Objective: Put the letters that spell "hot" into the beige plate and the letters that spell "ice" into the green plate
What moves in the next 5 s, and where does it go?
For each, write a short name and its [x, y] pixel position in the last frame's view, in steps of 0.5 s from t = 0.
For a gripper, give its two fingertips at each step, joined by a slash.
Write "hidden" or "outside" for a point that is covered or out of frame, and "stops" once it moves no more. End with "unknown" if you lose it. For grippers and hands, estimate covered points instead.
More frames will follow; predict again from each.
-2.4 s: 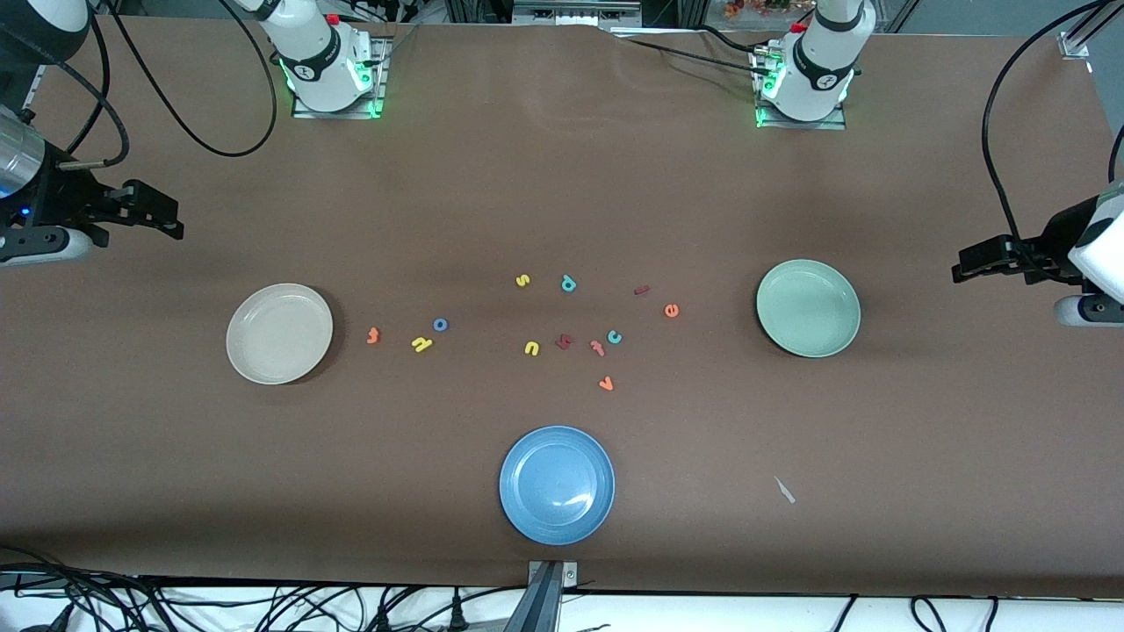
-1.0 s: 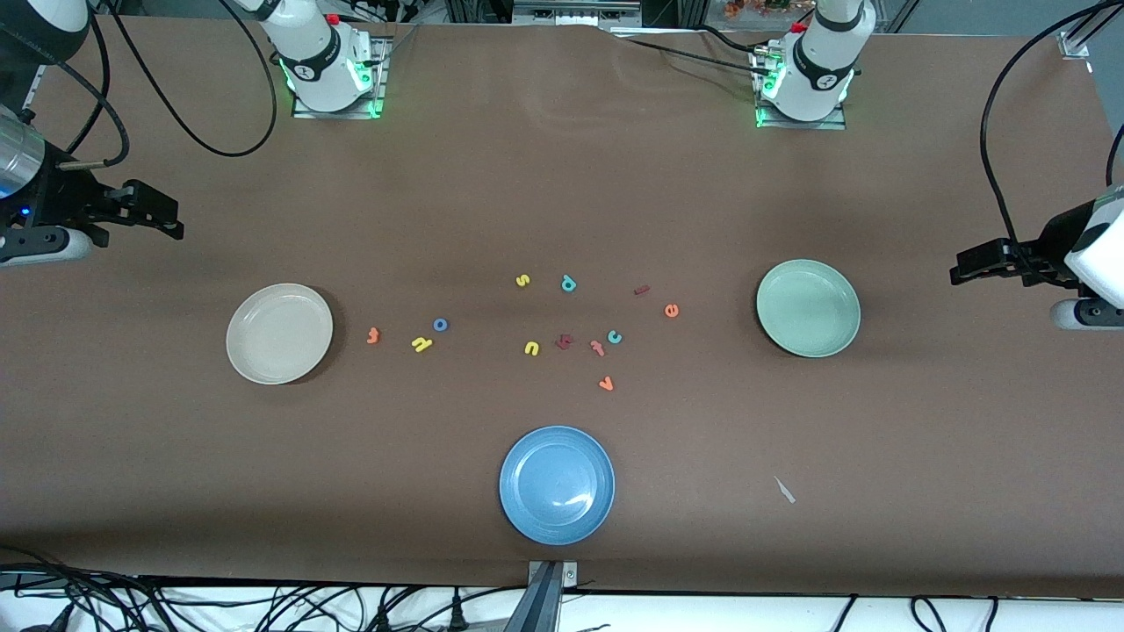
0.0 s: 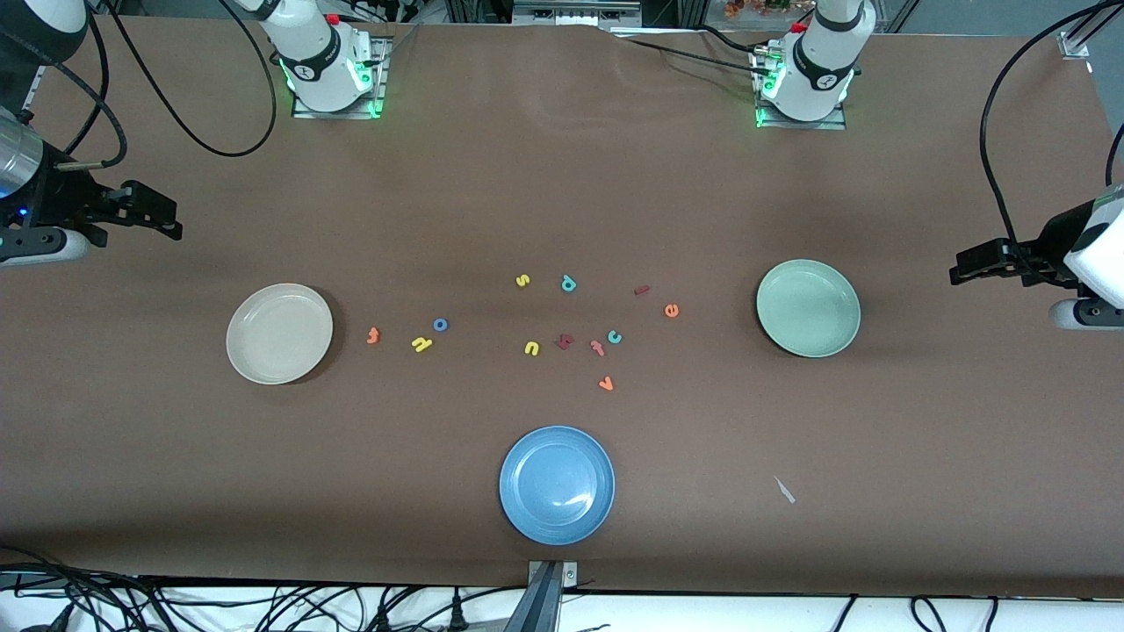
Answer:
robot's left gripper: [953, 277]/[1020, 279] [952, 277]/[1019, 279] [951, 278]/[1018, 280] [950, 279]/[1016, 281] [929, 280]/[994, 284] [820, 283]/[882, 291] [722, 300]/[777, 302] [669, 310]/[718, 307] [651, 316]/[693, 310] [656, 311]/[686, 307] [656, 310]/[681, 306]
robot's right gripper: [109, 240]/[177, 234] [107, 241]/[174, 236] [111, 235]/[177, 230] [131, 238]/[196, 231] [205, 294]/[264, 285] [282, 346]/[333, 336] [319, 347]/[366, 339] [339, 339]/[385, 333] [349, 331]/[395, 325] stops

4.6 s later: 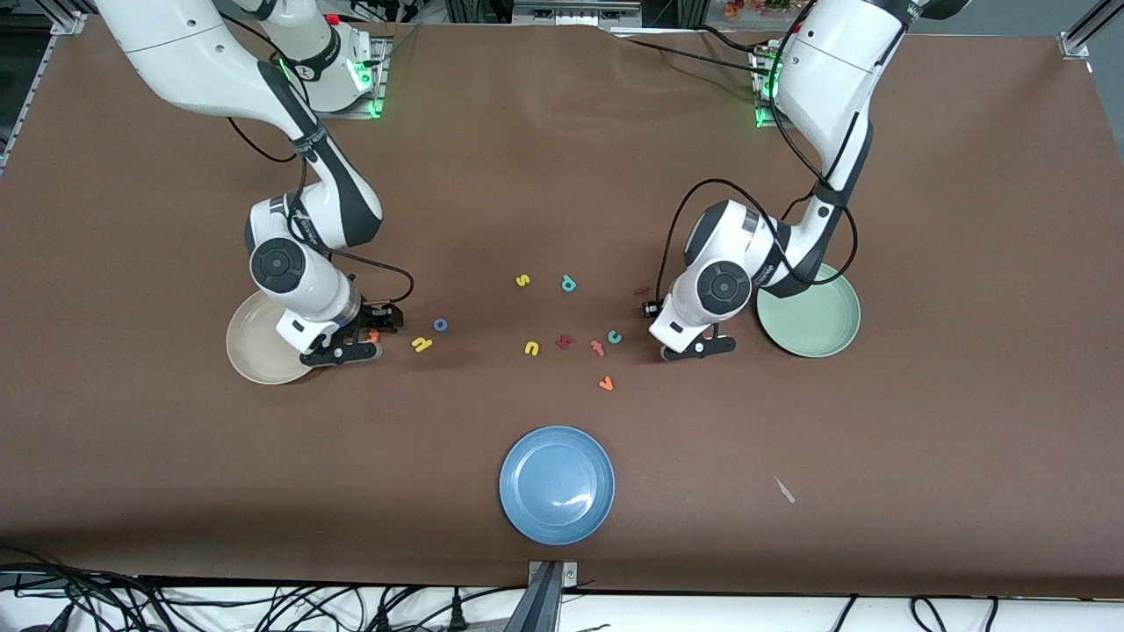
orange letter t: [372, 335] hidden hidden hidden hidden [297, 341] stops
robot's left gripper: [656, 311]/[684, 307] [656, 310]/[680, 306] [660, 309]/[673, 307] [664, 314]/[675, 312] [743, 283]/[756, 282] [801, 281]/[815, 282] [782, 285]/[801, 286] [753, 293]/[799, 291] [658, 292]/[698, 283] [623, 294]/[653, 283] [624, 291]/[649, 281]
robot's right gripper: [352, 333]/[392, 328] [360, 335]/[393, 331] [369, 335]/[381, 333] [348, 335]/[357, 333] [274, 330]/[284, 327] [267, 328]/[286, 322] [282, 328]/[303, 322] [367, 330]/[396, 322] [413, 339]/[441, 332] stops

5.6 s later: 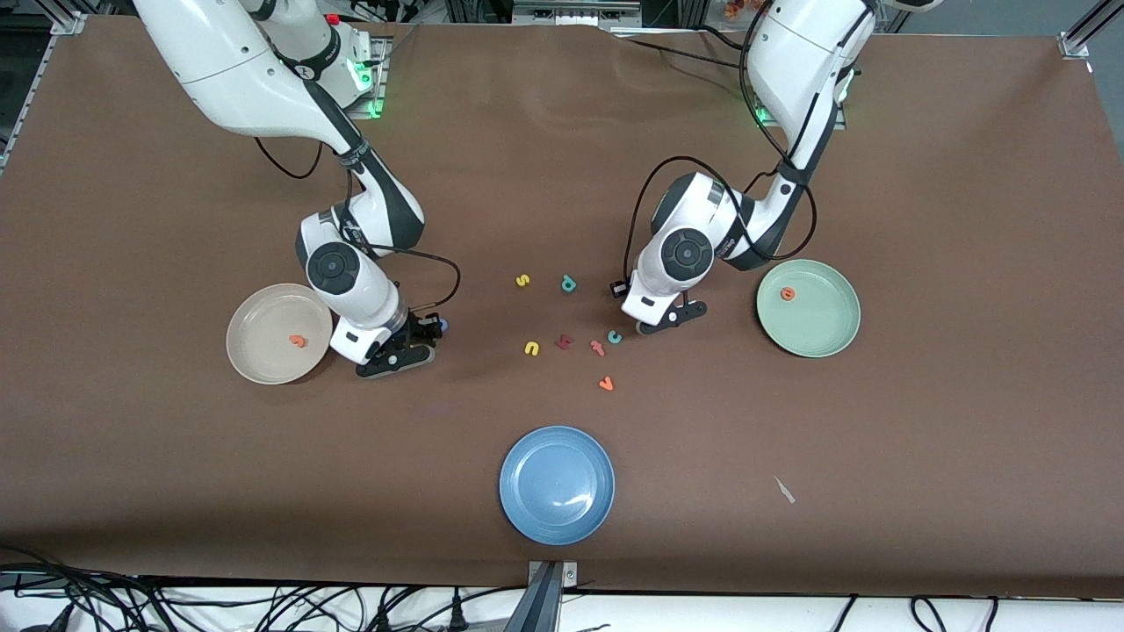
robot's left gripper: [625, 289]/[648, 281] [625, 288]/[648, 282] [627, 288]/[646, 283] [629, 287]/[644, 283] [630, 287]/[643, 283] [642, 284]/[656, 280] [739, 288]/[754, 285] [818, 299]/[833, 298] [805, 303]/[820, 302] [790, 315]/[834, 310] [696, 331]/[739, 312]
robot's right gripper: [402, 351]/[431, 343] [413, 350]/[419, 348] [395, 352]/[399, 351] [313, 341]/[318, 339] [263, 334]/[285, 325] [299, 330]/[334, 319] [382, 321]/[416, 314] [413, 325]/[447, 319] [417, 326]/[450, 321] [419, 326]/[450, 321] [427, 326]/[445, 323]

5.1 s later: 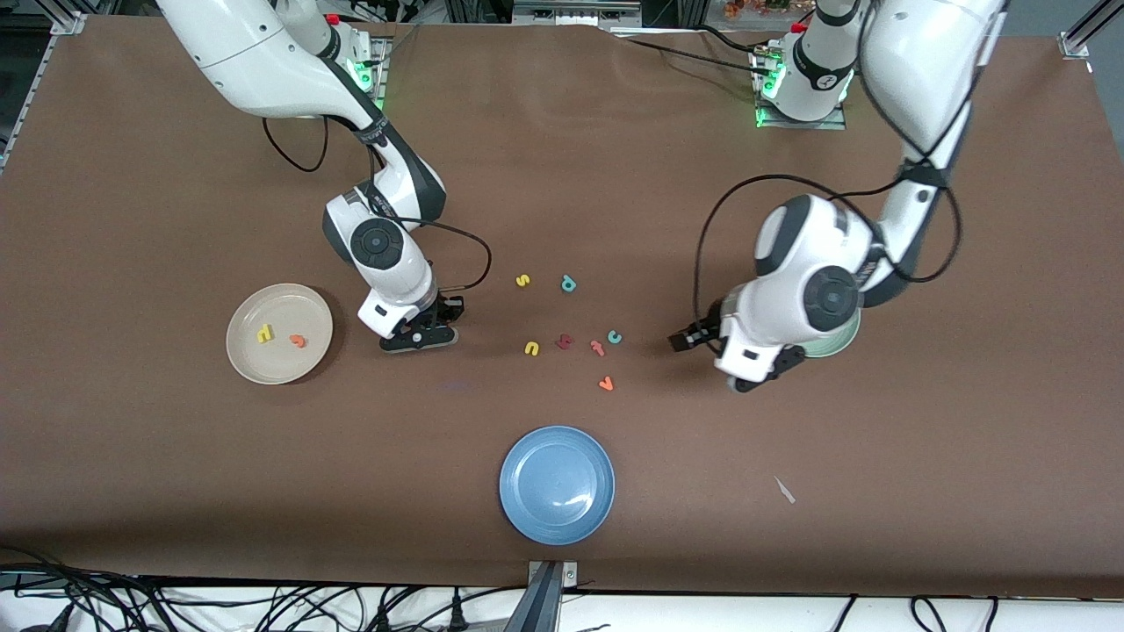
robot's left gripper: [676, 338]/[716, 318] [603, 339]/[634, 324] [606, 333]/[627, 324] [602, 330]/[623, 320] [607, 340]/[627, 330] [607, 341]/[627, 332] [609, 338]/[619, 333] [616, 342]/[626, 337] [700, 335]/[713, 330] [805, 309]/[818, 307] [825, 290]/[837, 289]
robot's right gripper: [428, 326]/[444, 324] [418, 331]/[431, 329] [310, 342]/[325, 337] [274, 332]/[294, 325] [261, 335]/[307, 319] [243, 333]/[293, 318] [180, 302]/[240, 284] [158, 269]/[224, 256] [168, 265]/[234, 253] [178, 265]/[242, 252] [155, 254]/[222, 241]

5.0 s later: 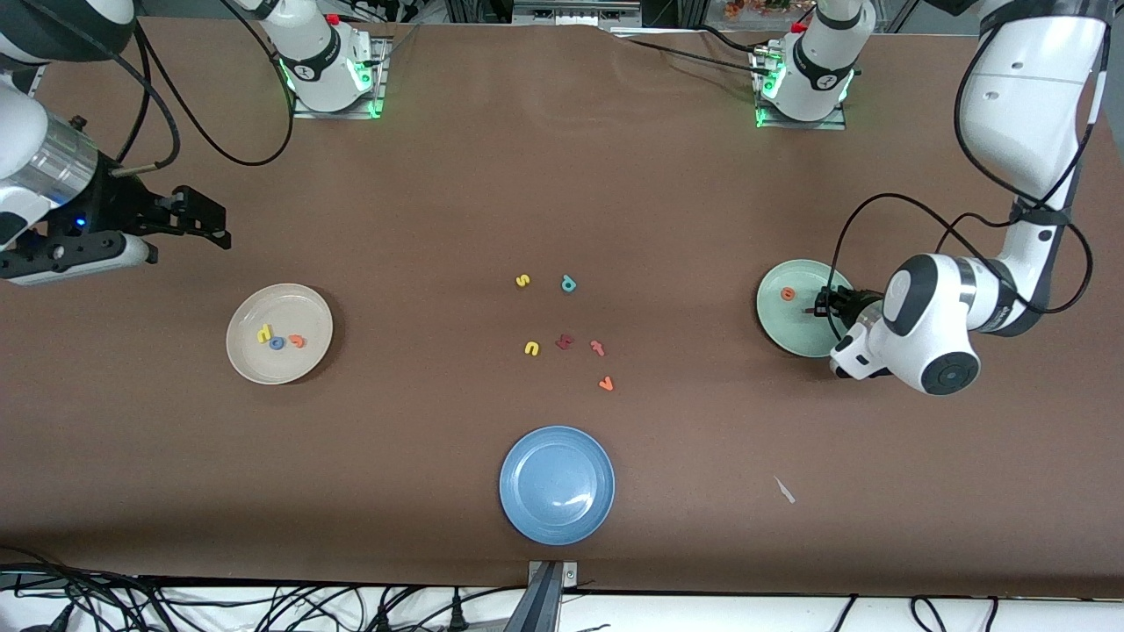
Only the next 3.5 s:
robot's left gripper: [826, 291]/[838, 290] [819, 293]/[845, 291] [852, 316]/[909, 314] [890, 304]/[959, 304] [897, 301]/[969, 301] [897, 279]/[973, 282] [894, 251]/[972, 256] [901, 243]/[979, 244]
robot's right gripper: [158, 256]/[225, 243] [133, 250]/[204, 239] [113, 250]/[187, 241] [112, 250]/[187, 240] [116, 249]/[190, 240] stops

